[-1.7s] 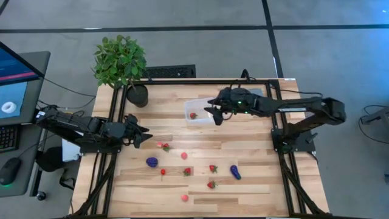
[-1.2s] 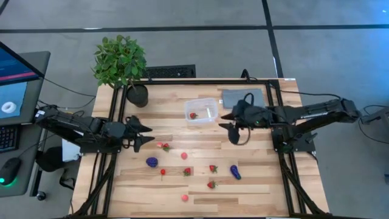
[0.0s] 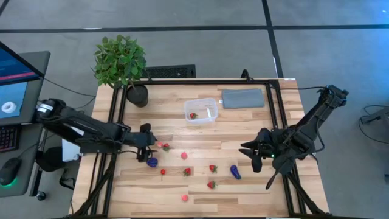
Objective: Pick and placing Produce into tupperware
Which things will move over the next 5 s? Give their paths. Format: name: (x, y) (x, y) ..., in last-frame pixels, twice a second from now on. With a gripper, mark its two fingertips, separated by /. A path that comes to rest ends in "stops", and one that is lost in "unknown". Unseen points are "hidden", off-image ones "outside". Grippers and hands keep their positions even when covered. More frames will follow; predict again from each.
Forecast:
pink toy fruit: (160, 145) (160, 145) (160, 145) (160, 145) (161, 144) (167, 135) (177, 117) (184, 105) hidden hidden hidden
robot's left gripper: (158, 141)/(157, 151) (160, 141)/(160, 150) (161, 141)/(162, 150) (161, 143)/(162, 147) (163, 143)/(164, 147) (168, 135)/(169, 139) (180, 114)/(181, 118) (188, 104)/(189, 108) (200, 104)/(202, 108) stops

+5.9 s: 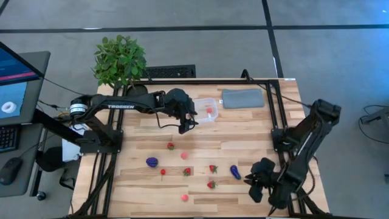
robot's left gripper: (198, 114)/(198, 123) (185, 134)/(183, 143) (182, 132)/(180, 142) (176, 138)/(175, 148) (175, 143)/(173, 153) (173, 146)/(171, 156) (173, 146)/(171, 156) (173, 146)/(172, 156) (173, 147)/(171, 158) stops
robot's right gripper: (244, 181)/(246, 176) (243, 176)/(247, 173) (237, 169)/(239, 168) (238, 171)/(243, 167) (235, 178)/(242, 171) (233, 172)/(242, 167) (230, 174)/(238, 169) (230, 172)/(238, 167) (228, 169)/(236, 164) (234, 173)/(243, 168) (234, 176)/(243, 171)

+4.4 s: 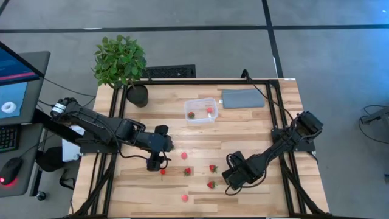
purple toy eggplant: hidden hidden hidden hidden (234, 170) (232, 167) (226, 163) (223, 159) (221, 148) (220, 129) (216, 117)
robot's left gripper: (173, 149)/(171, 159) (173, 149)/(171, 160) (174, 148)/(172, 159) (174, 147)/(172, 158) (175, 145)/(173, 156) (175, 145)/(173, 156) (175, 145)/(173, 156) (175, 143)/(174, 154) (175, 143)/(174, 153) stops
robot's right gripper: (233, 172)/(242, 167) (234, 177)/(243, 173) (234, 175)/(243, 171) (235, 174)/(241, 171) (232, 173)/(237, 171) (230, 171)/(235, 169) (224, 166)/(228, 164) (219, 162)/(223, 159) (217, 153)/(221, 150) (218, 131)/(222, 128) (215, 120)/(219, 117)

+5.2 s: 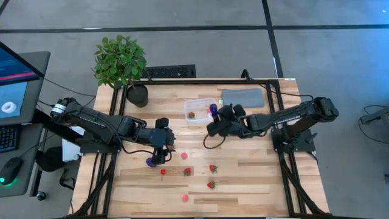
purple toy eggplant: (215, 111) (209, 105) (206, 105) (204, 106) (204, 106) (204, 106) (204, 106) (199, 112) stops
robot's left gripper: (176, 140)/(175, 150) (175, 138)/(176, 148) (179, 133)/(181, 144) (181, 130)/(184, 140) (181, 128)/(184, 138) (180, 128)/(183, 138) (180, 128)/(184, 138) (180, 128)/(184, 138) (181, 128)/(183, 138) (180, 126)/(183, 136) (175, 130)/(178, 140)
robot's right gripper: (212, 115)/(216, 112) (207, 108)/(211, 105) (205, 110)/(207, 107) (204, 112)/(206, 108) (202, 111)/(205, 107) (202, 110)/(205, 107) (202, 111)/(205, 107) (202, 111)/(206, 105) (201, 110)/(205, 104) (206, 113)/(210, 107) (212, 121)/(215, 114)

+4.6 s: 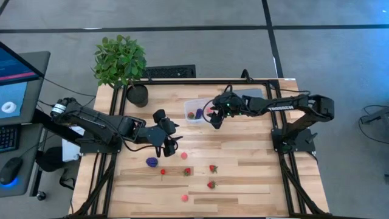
robot's left gripper: (179, 126)/(182, 136) (175, 132)/(178, 141) (172, 135)/(174, 145) (163, 140)/(165, 149) (151, 148)/(152, 158) (148, 156)/(148, 166) (147, 156)/(148, 165) (149, 155)/(148, 165) (153, 158)/(151, 167) (153, 157)/(152, 166) (154, 154)/(153, 165)
robot's right gripper: (207, 115)/(210, 108) (213, 123)/(216, 115) (221, 131)/(225, 124) (227, 141)/(230, 134) (229, 144)/(233, 137) stops

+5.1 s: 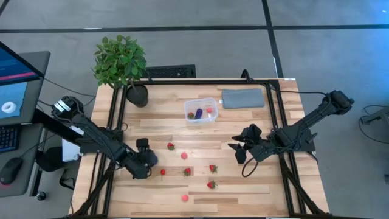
purple toy grapes: (152, 162) (152, 162) hidden hidden hidden hidden hidden hidden hidden (163, 136) (165, 131)
robot's left gripper: (154, 153)/(153, 165) (153, 154)/(153, 166) (154, 152)/(154, 164) (154, 152)/(155, 163) (154, 152)/(155, 163) (154, 153)/(154, 163) (154, 153)/(155, 162) (157, 153)/(158, 161) (162, 149)/(163, 157) (162, 135)/(164, 143) (165, 127)/(168, 135)

